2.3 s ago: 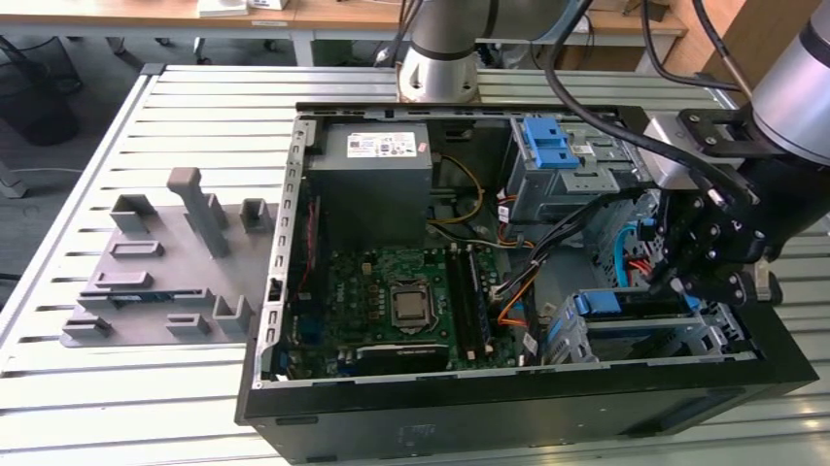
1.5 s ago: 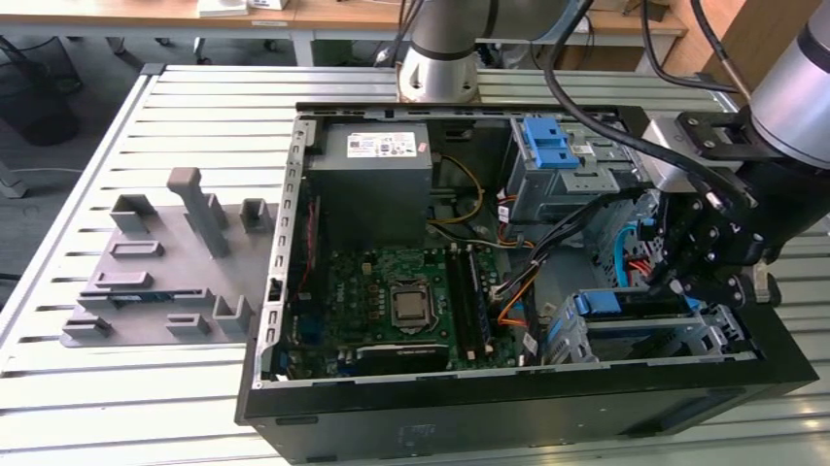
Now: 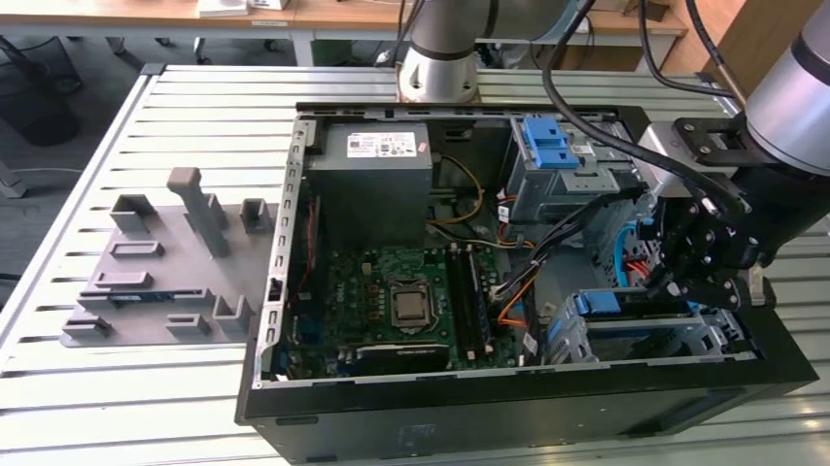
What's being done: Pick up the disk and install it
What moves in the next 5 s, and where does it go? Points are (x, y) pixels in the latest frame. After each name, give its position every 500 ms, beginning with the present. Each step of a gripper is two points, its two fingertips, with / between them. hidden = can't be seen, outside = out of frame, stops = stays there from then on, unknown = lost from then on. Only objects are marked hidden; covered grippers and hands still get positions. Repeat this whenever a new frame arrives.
gripper: (659, 286)/(662, 293) (659, 281)/(665, 295) (663, 276)/(670, 290) (667, 282)/(667, 283) (667, 282)/(667, 282) (666, 281)/(667, 282) (666, 281)/(667, 282) (662, 282)/(663, 282) (665, 277)/(665, 277) (658, 274)/(658, 275) (648, 272)/(648, 273)

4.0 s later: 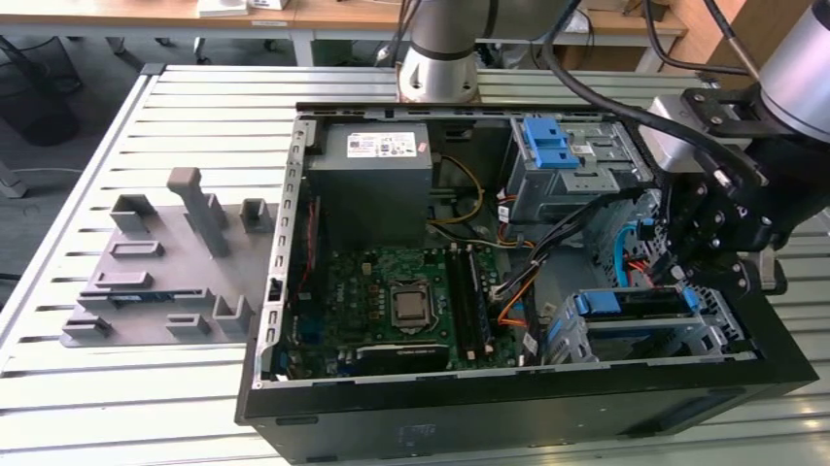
gripper: (665, 277)/(665, 277) (658, 274)/(658, 275) (648, 272)/(648, 273) (653, 261)/(654, 262) (656, 244)/(656, 244) (655, 233)/(655, 233) (650, 223)/(651, 223) (649, 221)/(649, 221) (646, 217)/(646, 218) (644, 215)/(647, 221) (641, 219)/(644, 226)

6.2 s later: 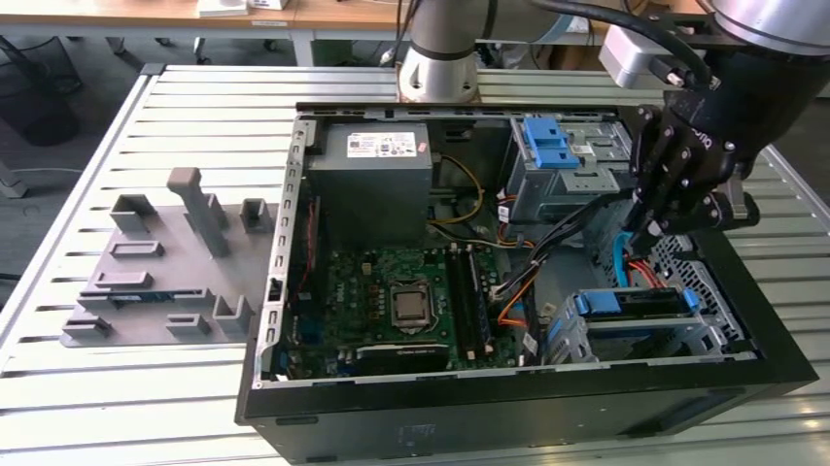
gripper: (636, 229)/(643, 242) (637, 232)/(644, 245) (637, 235)/(644, 247) (640, 241)/(647, 254) (641, 248)/(645, 254) (634, 236)/(637, 241) (634, 245)/(637, 251) (638, 264)/(640, 270) (638, 271)/(640, 277) stops

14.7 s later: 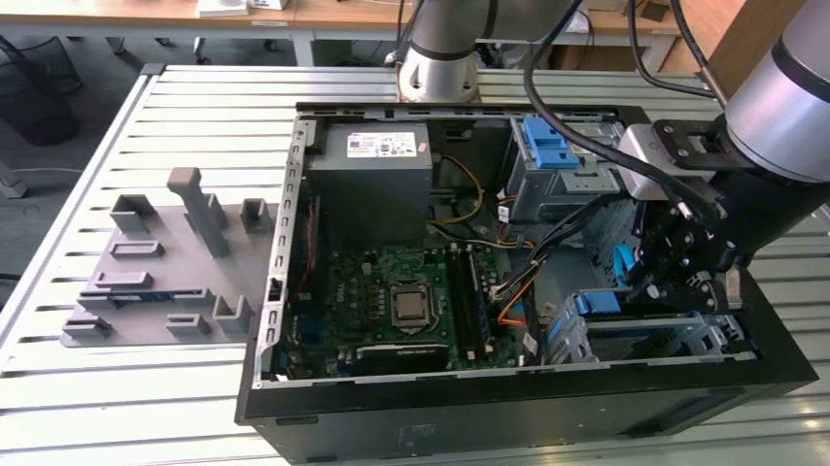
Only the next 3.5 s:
gripper: (638, 284)/(644, 296) (638, 283)/(643, 296) (637, 279)/(646, 299) (639, 277)/(647, 297) (642, 273)/(651, 294) (645, 269)/(654, 290) (648, 273)/(652, 283) (650, 277)/(651, 278)

